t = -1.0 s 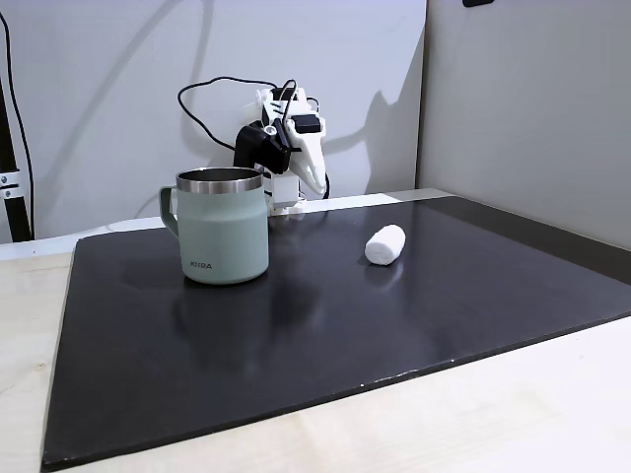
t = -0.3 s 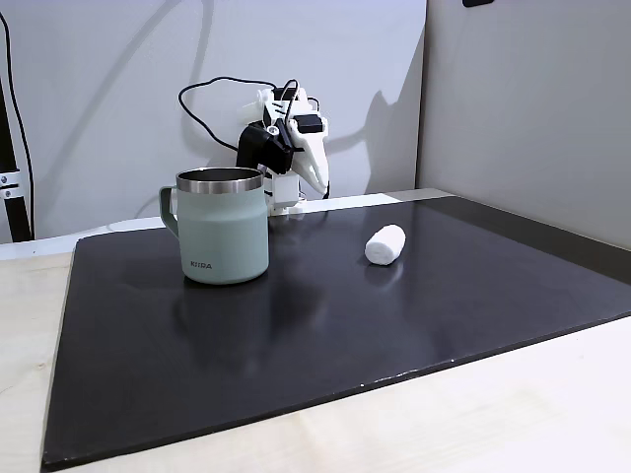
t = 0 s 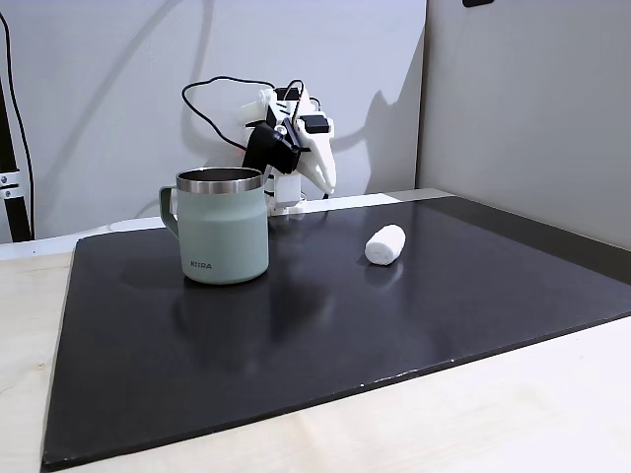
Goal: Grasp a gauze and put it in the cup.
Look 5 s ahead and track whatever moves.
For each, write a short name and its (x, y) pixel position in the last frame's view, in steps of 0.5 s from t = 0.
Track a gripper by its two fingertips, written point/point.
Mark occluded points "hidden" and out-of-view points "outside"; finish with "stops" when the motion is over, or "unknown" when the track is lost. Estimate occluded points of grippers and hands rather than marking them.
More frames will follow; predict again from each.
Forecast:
white gauze roll: (385, 244) (385, 244) (385, 244) (385, 244) (385, 244) (385, 243) (382, 241) (381, 232) (353, 196) (307, 145) (261, 94)
white robot gripper: (328, 193)/(333, 191) (336, 161)/(342, 157) (337, 159)/(344, 154) (345, 177)/(382, 172) (359, 219)/(404, 221) (368, 247)/(405, 251) (371, 245)/(399, 247) (372, 237)/(396, 239) (345, 201)/(363, 204) (301, 149)/(309, 152) (257, 98)/(254, 101)

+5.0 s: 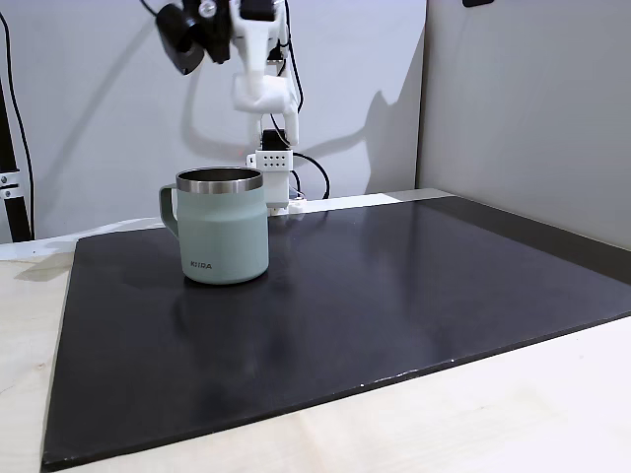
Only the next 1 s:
white gauze roll: (261, 94) (229, 114) (215, 129)
white robot gripper: (257, 98)/(254, 101) (224, 117)/(221, 120) (210, 131)/(207, 136)

